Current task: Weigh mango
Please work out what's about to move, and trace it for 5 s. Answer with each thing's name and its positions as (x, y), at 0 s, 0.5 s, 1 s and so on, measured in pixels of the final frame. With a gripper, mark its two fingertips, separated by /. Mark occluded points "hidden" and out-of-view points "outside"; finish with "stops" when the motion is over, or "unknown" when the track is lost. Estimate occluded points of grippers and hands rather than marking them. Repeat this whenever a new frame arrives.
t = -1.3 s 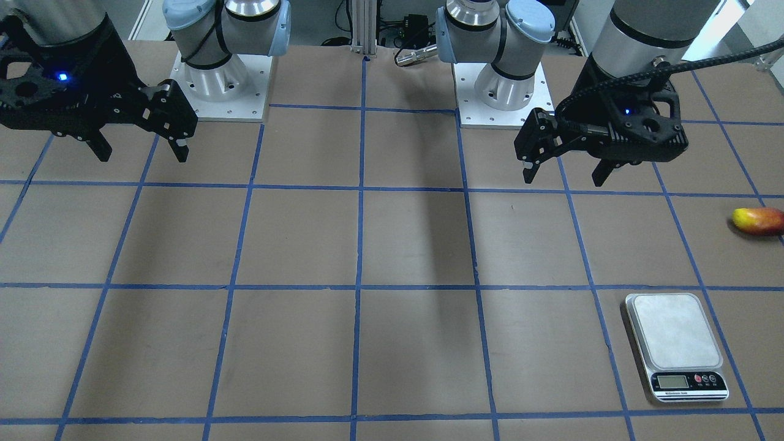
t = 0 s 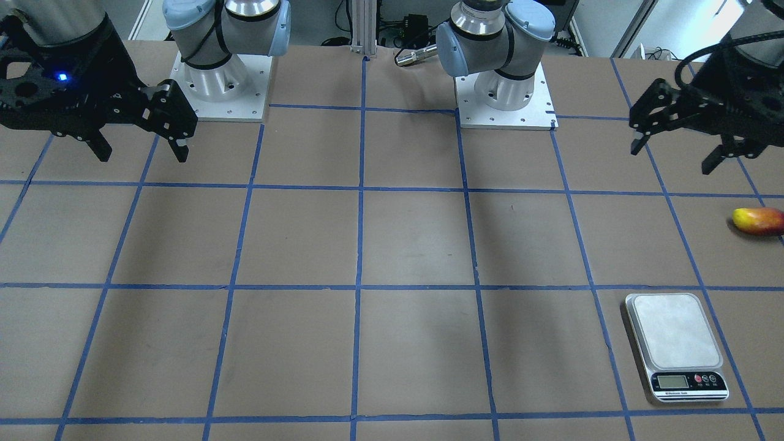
red-yellow mango: (761, 221) (761, 221) (761, 221) (761, 221) (761, 221) (761, 221) (761, 221) (761, 221) (769, 221) (780, 221) (755, 264)
robot's left gripper: (698, 170)/(633, 152) outside/(744, 141) outside outside outside/(776, 192) (783, 236)/(766, 202) (765, 241)/(751, 208) (759, 242)/(745, 210) (757, 241)/(747, 219) (779, 243)/(767, 220) (779, 280)/(765, 254)

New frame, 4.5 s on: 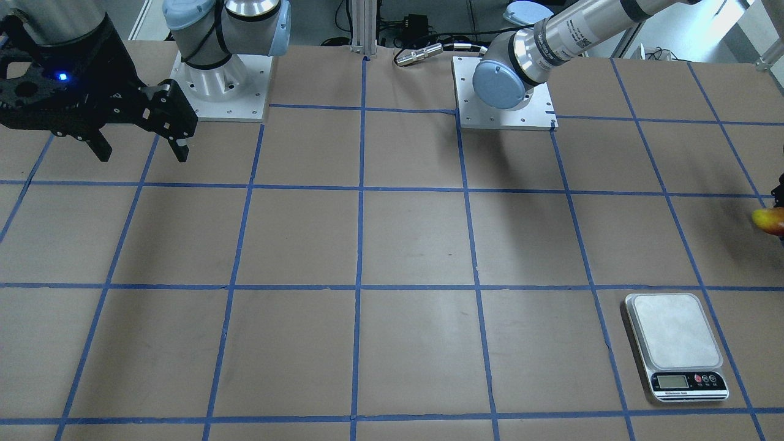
red-yellow mango: (780, 221) (754, 265) (728, 308) (696, 329) (691, 332) stops
robot's left gripper: (779, 243)/(767, 221) (779, 281)/(765, 255) (722, 331)/(708, 302) (689, 351)/(675, 321) (684, 356)/(669, 322) (702, 357)/(679, 312) (735, 298)/(704, 250) (741, 207)/(697, 163) (703, 170)/(648, 141) (612, 164)/(554, 151) (568, 163)/(509, 160)

